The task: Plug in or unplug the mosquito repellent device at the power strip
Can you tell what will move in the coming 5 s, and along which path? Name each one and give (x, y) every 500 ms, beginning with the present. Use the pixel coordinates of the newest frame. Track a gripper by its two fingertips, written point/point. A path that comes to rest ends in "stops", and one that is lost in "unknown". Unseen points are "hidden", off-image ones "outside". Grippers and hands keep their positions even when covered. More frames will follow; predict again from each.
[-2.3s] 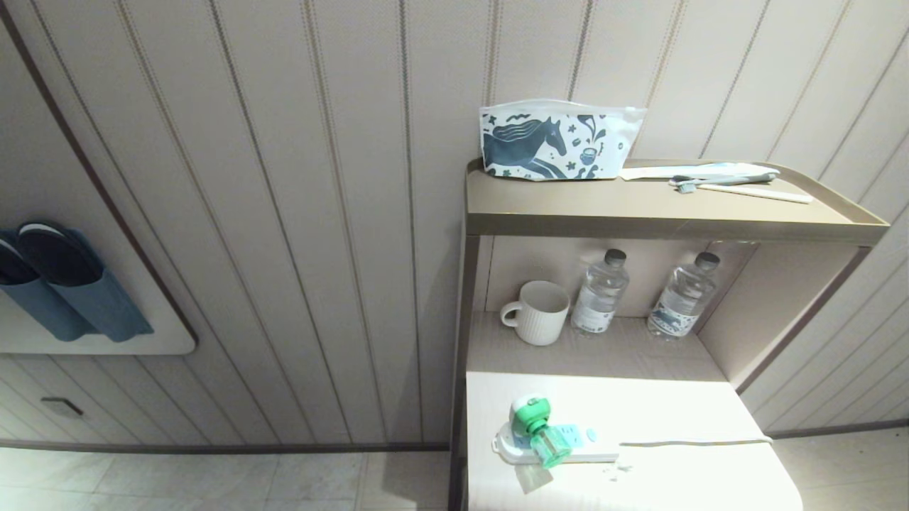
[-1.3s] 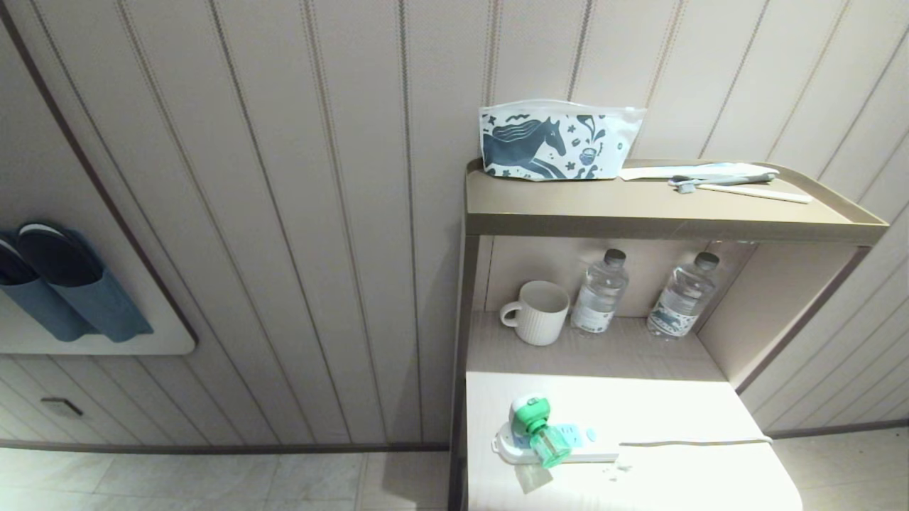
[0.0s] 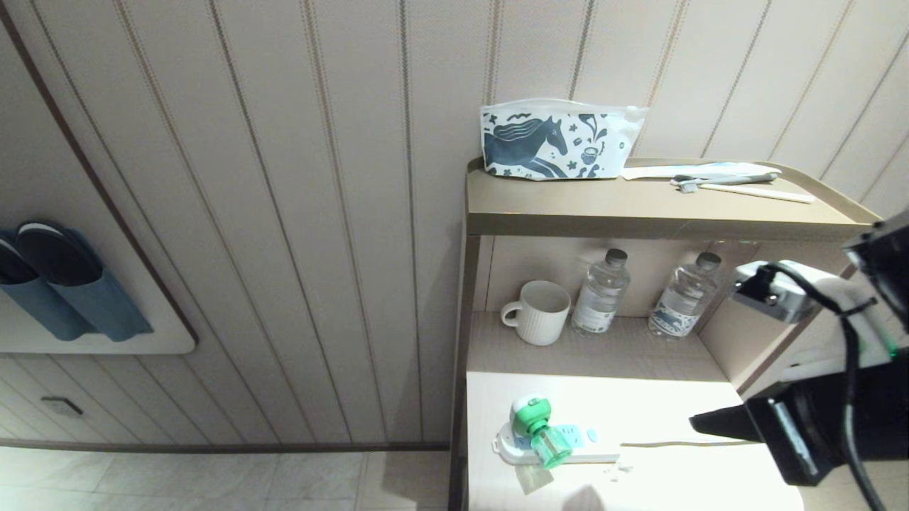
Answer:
right gripper: (692, 423)/(696, 417) (594, 425)/(600, 420) (530, 429)/(539, 424) (508, 438)/(524, 431) (505, 440)/(530, 431) (503, 440)/(539, 425) (503, 439)/(545, 419) (509, 433)/(544, 414) (513, 429)/(544, 412) stops

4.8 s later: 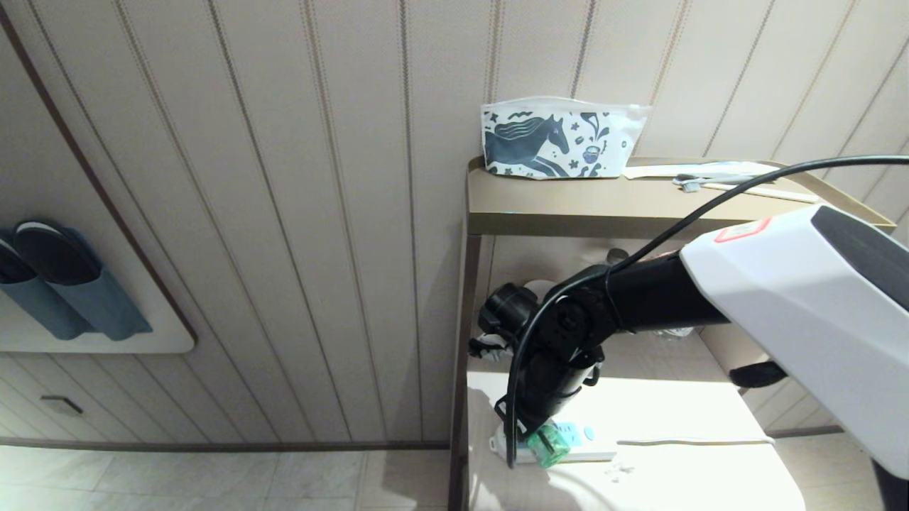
green mosquito repellent device: (537, 430) (533, 431) (531, 430) (529, 427) (525, 422) (523, 419) (521, 419) (523, 414) stops
white power strip: (555, 441) (549, 441) (547, 441) (544, 439) (539, 434) (537, 431) (536, 431) (537, 428) stops
left gripper: outside outside outside (88, 485)/(92, 494) (249, 468)/(252, 476) (401, 458)/(404, 466) (469, 483)/(474, 492) (493, 490)/(500, 498) outside (485, 472)/(494, 479) (489, 449)/(498, 454)
right gripper: (508, 427)/(540, 410) (505, 427)/(536, 410) (503, 426)/(534, 409) (500, 423)/(531, 406) (497, 419)/(528, 402) (496, 416)/(527, 399) (494, 417)/(526, 400) (496, 411)/(527, 394) stops

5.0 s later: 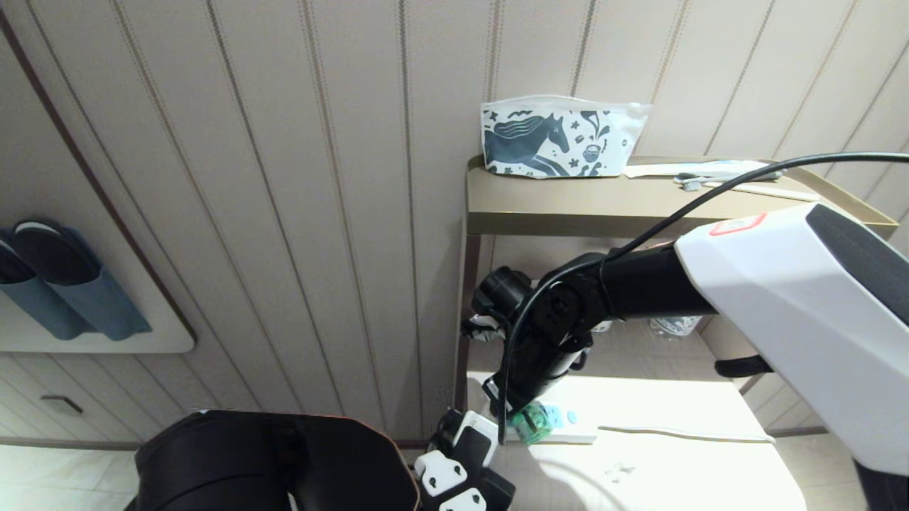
left gripper: (489, 449)/(498, 454) (498, 441)/(508, 447) (498, 434)/(508, 440) (496, 433)/(506, 439) (496, 433)/(506, 439) (496, 433)/(506, 439) (498, 434)/(508, 439) (496, 429)/(506, 435) stops

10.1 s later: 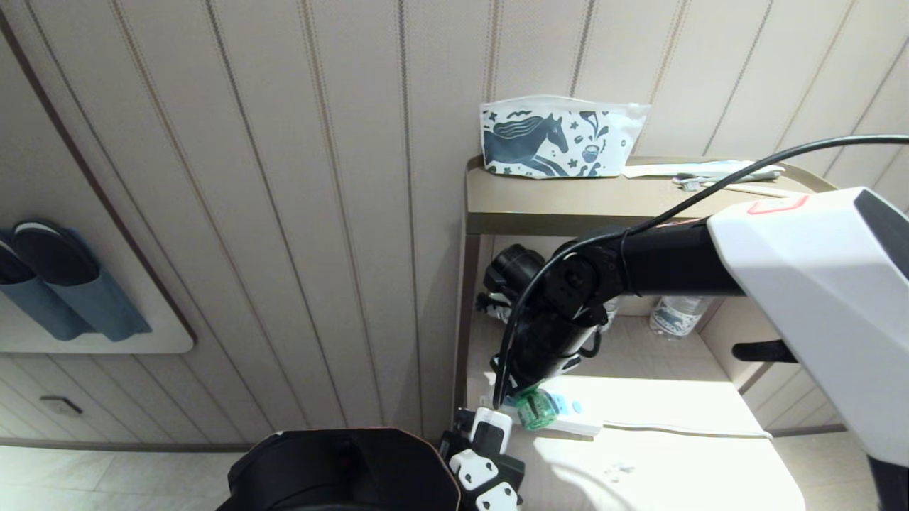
green mosquito repellent device: (525, 395) (522, 400) (519, 406) (518, 405) (517, 405) (517, 405) (518, 406) (519, 409) (520, 412) stops
left gripper: (498, 430)/(508, 436) (504, 441)/(514, 446) (513, 449)/(523, 454) (515, 441)/(525, 447) (511, 435)/(521, 441) stops
right gripper: (501, 389)/(533, 373) (499, 395)/(530, 378) (496, 402)/(528, 385) (495, 401)/(526, 384) (494, 400)/(525, 383) (495, 401)/(526, 384) (495, 401)/(527, 384) (496, 404)/(528, 387) (497, 408)/(529, 391) stops

